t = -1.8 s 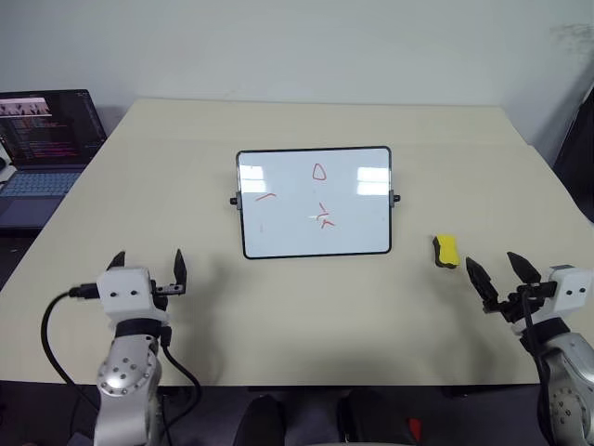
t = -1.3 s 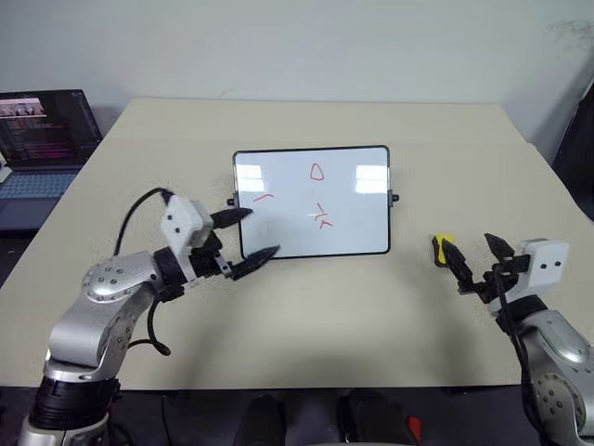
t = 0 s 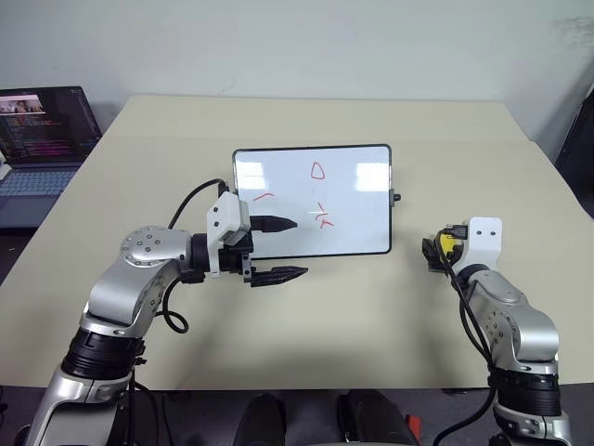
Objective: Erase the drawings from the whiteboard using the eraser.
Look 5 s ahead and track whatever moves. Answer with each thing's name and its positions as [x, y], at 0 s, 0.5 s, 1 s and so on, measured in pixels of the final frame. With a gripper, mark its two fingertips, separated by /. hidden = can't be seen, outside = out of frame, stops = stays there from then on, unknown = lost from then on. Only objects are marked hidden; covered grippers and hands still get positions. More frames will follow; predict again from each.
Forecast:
yellow and black eraser: [446, 252] [448, 250] [446, 248] [398, 247] [326, 213] hidden hidden hidden hidden hidden hidden
left gripper: [298, 225]/[308, 269] [296, 229]/[307, 272] [276, 237]/[293, 275] [221, 231]/[252, 259] [203, 229]/[237, 252] [202, 222]/[237, 246] [207, 219]/[241, 244] stops
right gripper: [424, 239]/[471, 236] [433, 238]/[461, 237] [432, 239]/[453, 235] [377, 242]/[397, 231] [308, 214]/[321, 199] [278, 196]/[288, 180] [276, 193]/[285, 178] [269, 187]/[278, 172] [261, 198]/[268, 183] [256, 207]/[262, 191] [252, 216]/[256, 200]

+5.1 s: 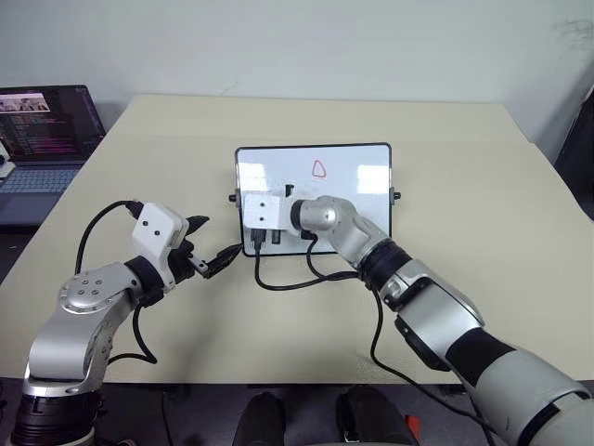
yellow and black eraser: hidden hidden hidden hidden hidden hidden [303, 199] [342, 198] [334, 180] [327, 163] [318, 176]
left gripper: [210, 217]/[244, 243] [213, 217]/[246, 243] [213, 216]/[247, 242] [213, 214]/[246, 241] [218, 211]/[250, 239] [229, 210]/[257, 242] [237, 207]/[264, 240] [241, 197]/[268, 230] [242, 194]/[269, 227] stops
right gripper: [251, 217]/[254, 202] [256, 215]/[261, 199] [261, 212]/[266, 196] [265, 193]/[272, 177] [263, 200]/[270, 185] [272, 212]/[276, 196] [289, 203]/[300, 187] [326, 199]/[341, 184] [321, 182]/[336, 168] [316, 164]/[330, 152] [308, 179]/[321, 165]

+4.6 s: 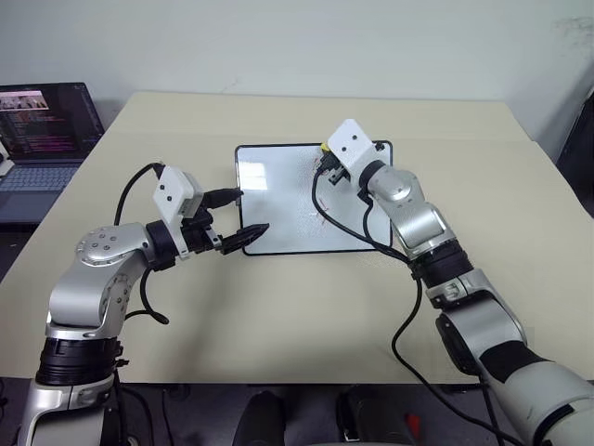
yellow and black eraser: [332, 156] [315, 181] [324, 160] [315, 172] [314, 175] [323, 164] [318, 175] [320, 185] [321, 183] [330, 164] [321, 185]
left gripper: [244, 192]/[270, 224] [248, 195]/[273, 227] [248, 195]/[273, 227] [249, 195]/[274, 227] [251, 195]/[276, 228] [251, 195]/[276, 228] [253, 196]/[277, 228] [254, 197]/[278, 229] stops
right gripper: [321, 158]/[336, 146] [304, 184]/[317, 170] [314, 164]/[329, 151] [304, 175]/[318, 161] [303, 177]/[317, 164] [313, 167]/[328, 154] [308, 178]/[322, 165] [311, 188]/[324, 174] [312, 187]/[325, 173] [320, 168]/[335, 155] [311, 189]/[324, 175]

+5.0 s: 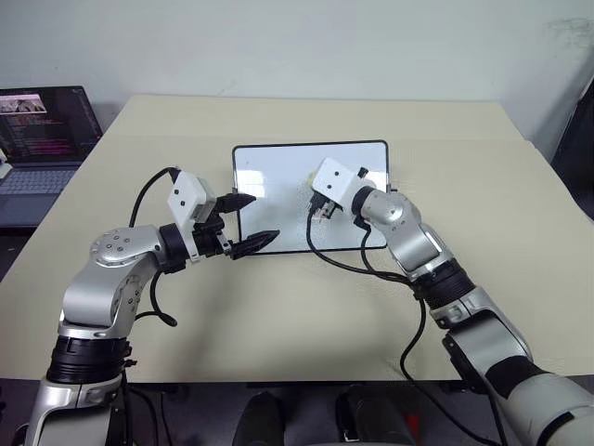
yellow and black eraser: [321, 185] [328, 175] [328, 178] [332, 180] [329, 188] [326, 201] [328, 206] [331, 200] [321, 211] [323, 215] [329, 217]
left gripper: [257, 198]/[280, 231] [256, 200]/[280, 232] [255, 202]/[279, 234] [247, 210]/[270, 242] [243, 220]/[264, 254] [240, 228]/[261, 262] [241, 228]/[262, 262] [242, 228]/[263, 262] [243, 228]/[264, 262] [243, 228]/[264, 262] [248, 230]/[266, 265]
right gripper: [311, 189]/[324, 175] [318, 178]/[332, 164] [318, 181]/[332, 167] [320, 182]/[335, 169] [318, 190]/[332, 177] [315, 203]/[329, 189] [317, 210]/[330, 195] [322, 204]/[334, 190] [313, 216]/[324, 201] [314, 220]/[324, 204] [319, 223]/[329, 207]

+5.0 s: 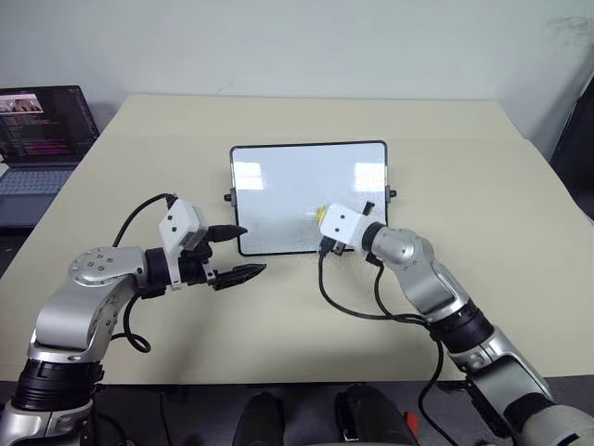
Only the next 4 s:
yellow and black eraser: [329, 217] [328, 221] [337, 225] [329, 221] [350, 229] [407, 239] [443, 244] [445, 251] [445, 253]
left gripper: [248, 230]/[266, 265] [248, 230]/[267, 265] [250, 230]/[268, 264] [250, 229]/[269, 264] [257, 226]/[274, 262] [286, 221]/[299, 263] [352, 228]/[355, 275] [347, 226]/[352, 272] [248, 217]/[280, 241]
right gripper: [319, 223]/[329, 207] [318, 228]/[328, 211] [328, 231]/[338, 215] [320, 227]/[329, 210] [339, 233]/[351, 217] [389, 238]/[409, 226] [428, 238]/[451, 233] [419, 231]/[468, 230] [409, 260]/[453, 252]

